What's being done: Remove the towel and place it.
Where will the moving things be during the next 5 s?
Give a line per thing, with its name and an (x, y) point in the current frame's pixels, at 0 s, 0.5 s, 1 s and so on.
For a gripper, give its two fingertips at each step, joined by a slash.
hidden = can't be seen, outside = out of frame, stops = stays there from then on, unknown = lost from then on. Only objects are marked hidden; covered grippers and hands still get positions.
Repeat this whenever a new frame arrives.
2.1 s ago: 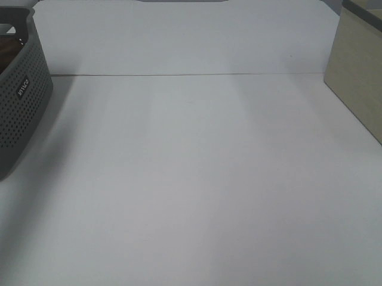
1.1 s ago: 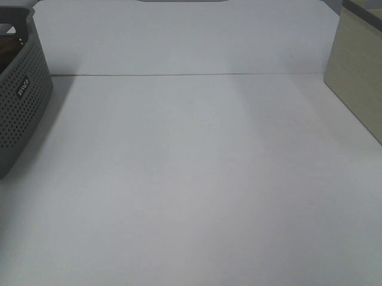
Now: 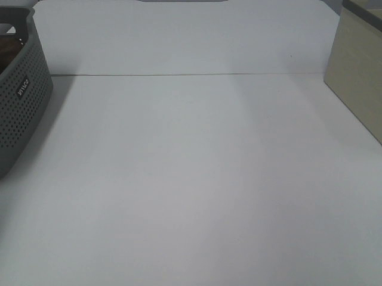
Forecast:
brown towel: (7, 52) (10, 52) (17, 52) (24, 52) (42, 54) (69, 56) (95, 58) (109, 60) (118, 62) (127, 64) (133, 50)
right gripper: outside outside outside outside outside outside (166, 83)/(184, 54) (168, 88)/(182, 64) (171, 93)/(179, 77) (174, 99)/(175, 91) outside

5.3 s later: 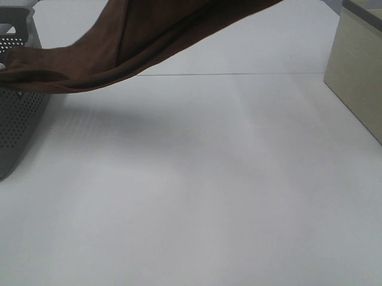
brown towel: (136, 38) (156, 47) (172, 45) (189, 44) (184, 50) (184, 46) (184, 42) (182, 43) (191, 48) (190, 51) (178, 60)

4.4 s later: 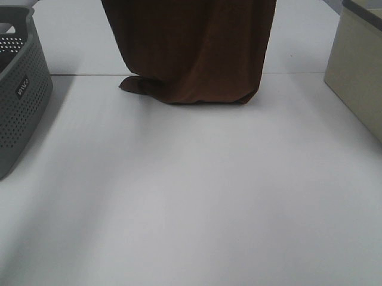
brown towel: (192, 49) (180, 58) (174, 70) (189, 133) (193, 191) (195, 203) (197, 206) stops
left gripper: outside outside outside outside (52, 254)/(58, 251) outside outside outside outside (88, 197)/(135, 220) (62, 129)/(104, 130)
right gripper: outside outside outside (350, 127)/(355, 130) (366, 224)/(371, 228) (350, 268)/(356, 272) outside outside outside (313, 161)/(360, 168) (287, 110)/(329, 115)

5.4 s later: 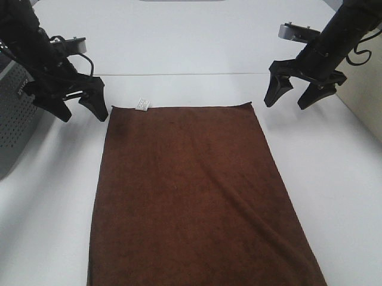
brown towel: (197, 206) (197, 206) (197, 206) (197, 206) (197, 206) (197, 206) (195, 198) (196, 186) (195, 176) (193, 171) (193, 176)
left gripper: (66, 121)/(104, 120) (83, 123)/(117, 121) (86, 123)/(119, 120) (100, 124)/(124, 121) (123, 124)/(130, 123) (125, 126)/(128, 124) (128, 99)/(131, 97) (133, 72)/(137, 68) (138, 55)/(142, 51) (140, 54)/(143, 51) (142, 67)/(145, 64)
right gripper: (267, 106)/(301, 108) (256, 114)/(286, 117) (250, 112)/(280, 116) (246, 112)/(269, 116) (240, 115)/(251, 116) (246, 116)/(249, 117) (247, 97)/(250, 97) (246, 68)/(249, 69) (238, 46)/(241, 49) (231, 37)/(233, 40) (228, 47)/(231, 50)

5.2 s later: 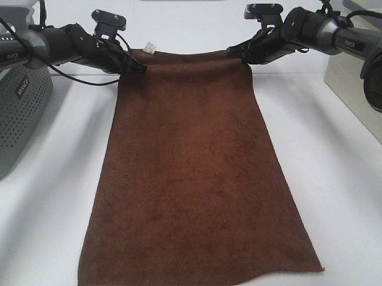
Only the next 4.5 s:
brown towel: (193, 178) (193, 180) (193, 186) stops
right gripper: (227, 51)/(230, 54) (226, 55)/(229, 58) (228, 61)/(231, 74) outside outside outside outside outside outside outside

